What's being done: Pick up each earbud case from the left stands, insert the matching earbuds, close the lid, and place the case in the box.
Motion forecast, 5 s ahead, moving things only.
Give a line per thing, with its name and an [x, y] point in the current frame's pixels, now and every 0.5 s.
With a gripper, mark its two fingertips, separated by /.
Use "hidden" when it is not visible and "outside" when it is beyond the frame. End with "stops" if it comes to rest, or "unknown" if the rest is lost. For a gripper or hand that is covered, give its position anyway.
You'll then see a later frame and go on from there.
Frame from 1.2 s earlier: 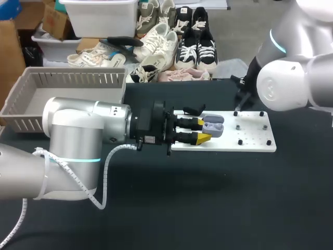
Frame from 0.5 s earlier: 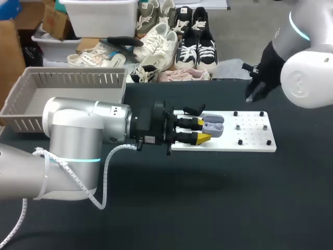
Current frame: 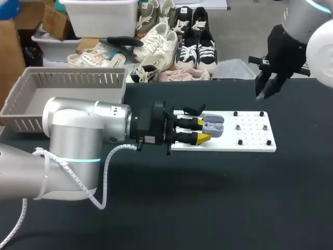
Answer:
lavender earbud: [260, 96] [246, 102] [236, 105] [226, 108] [216, 111] [213, 115] [210, 119] [207, 123] stops
robot's right gripper: [259, 95]/[264, 96] [247, 100]/[253, 100] [243, 104]/[248, 104] [236, 100]/[241, 99] [218, 109]/[222, 107] [210, 113]/[215, 111] [210, 119]/[215, 118] [209, 119]/[214, 118] [210, 120]/[214, 119] stops

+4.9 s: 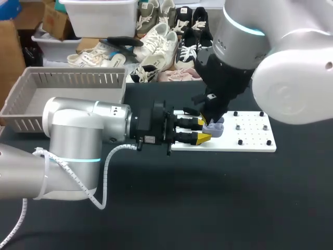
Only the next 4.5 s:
lavender earbud case: [213, 127] [213, 127] [213, 127] [213, 127] [213, 127] [213, 127] [213, 127] [213, 127] [213, 128] [180, 116]
robot's left gripper: [210, 128]/[210, 136] [210, 128]/[210, 136] [210, 128]/[210, 136] [210, 128]/[210, 136] [210, 128]/[210, 136] [210, 128]/[210, 136] [210, 128]/[210, 136] [210, 128]/[210, 136] [209, 127]/[209, 135] [173, 114]/[174, 122]
robot's right gripper: [208, 122]/[212, 120] [208, 123]/[213, 121] [208, 124]/[213, 122] [207, 126]/[213, 124] [199, 122]/[214, 117] [217, 105]/[249, 101] [218, 112]/[249, 109] [218, 115]/[249, 111] [226, 104]/[257, 100] [233, 106]/[263, 101]

